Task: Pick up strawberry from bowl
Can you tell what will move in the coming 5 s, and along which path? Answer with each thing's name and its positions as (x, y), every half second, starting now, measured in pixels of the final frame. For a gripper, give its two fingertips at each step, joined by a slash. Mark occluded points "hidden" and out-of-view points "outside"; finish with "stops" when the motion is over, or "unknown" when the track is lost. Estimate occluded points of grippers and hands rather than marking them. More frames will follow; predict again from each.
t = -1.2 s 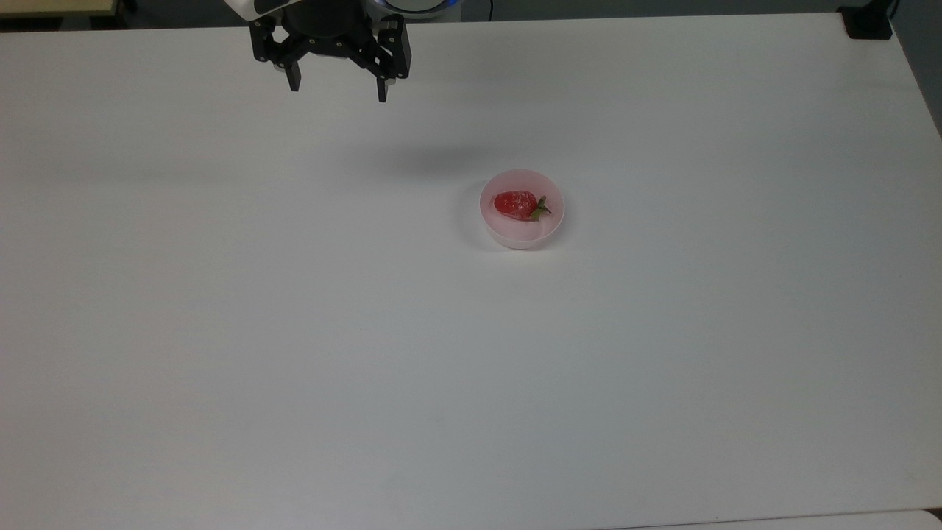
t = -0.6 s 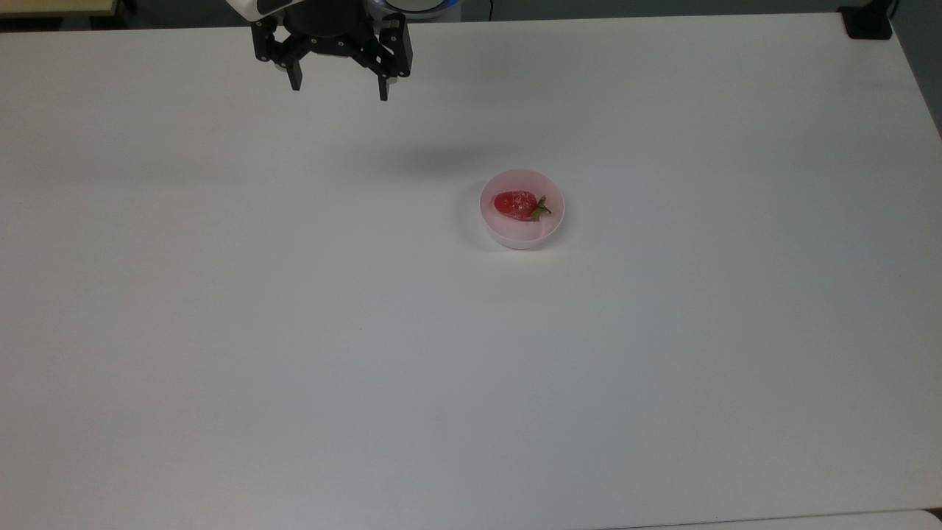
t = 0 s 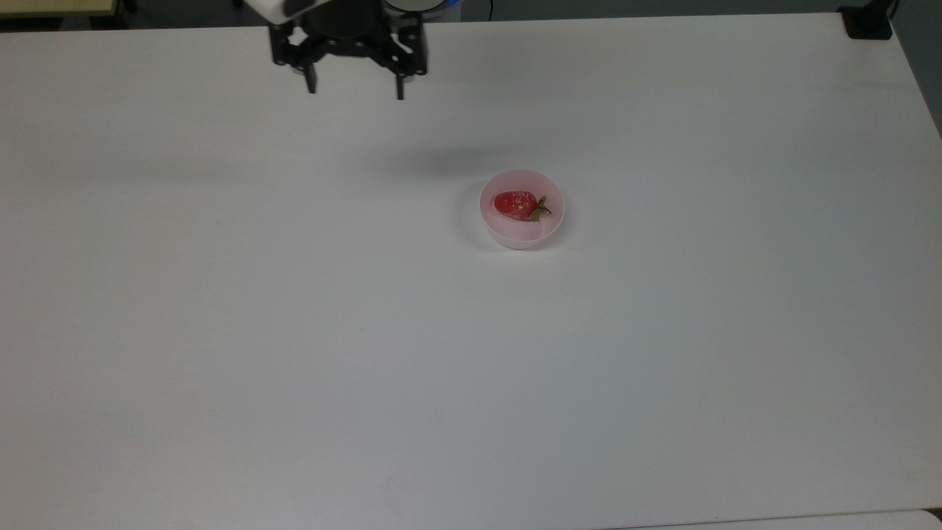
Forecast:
gripper: (315, 86)/(394, 92) (433, 109)/(507, 102) (489, 164)/(548, 152) (499, 199)/(550, 188) (502, 218)/(550, 206) (494, 222)/(539, 211) (501, 221)/(528, 215) (503, 219)/(528, 214) (503, 218)/(528, 212) (485, 213)/(534, 186) (496, 208)/(519, 194)

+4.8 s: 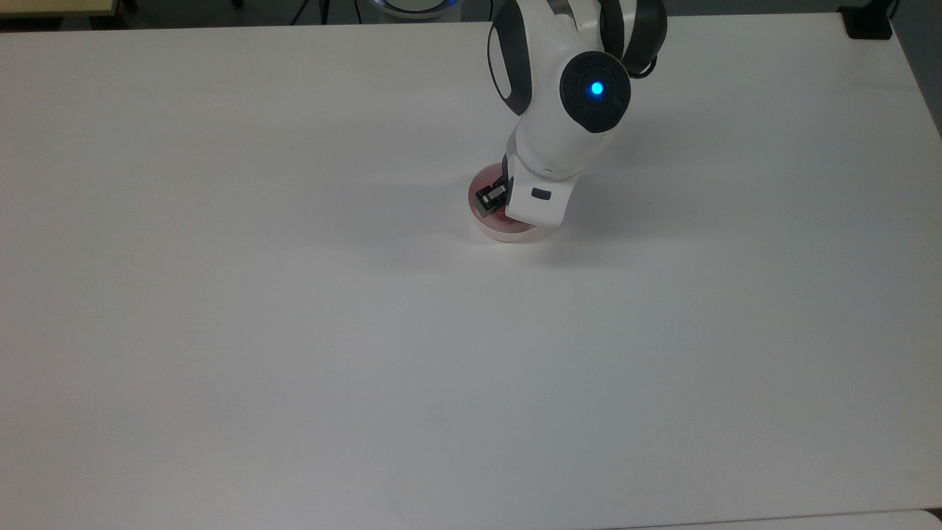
red strawberry: (511, 205) (511, 205) (512, 206) (508, 204) (506, 204) (506, 205) (509, 191) (466, 178) (340, 204) (270, 226) (271, 233)
gripper: (489, 211)/(527, 189) (498, 207)/(517, 195) (506, 198)/(521, 189) (491, 201)/(528, 179) (484, 220)/(527, 195) (491, 218)/(514, 204) (494, 215)/(516, 202) (453, 175)/(481, 164) (252, 197)/(283, 192) (251, 227)/(287, 221) (236, 172)/(310, 179)

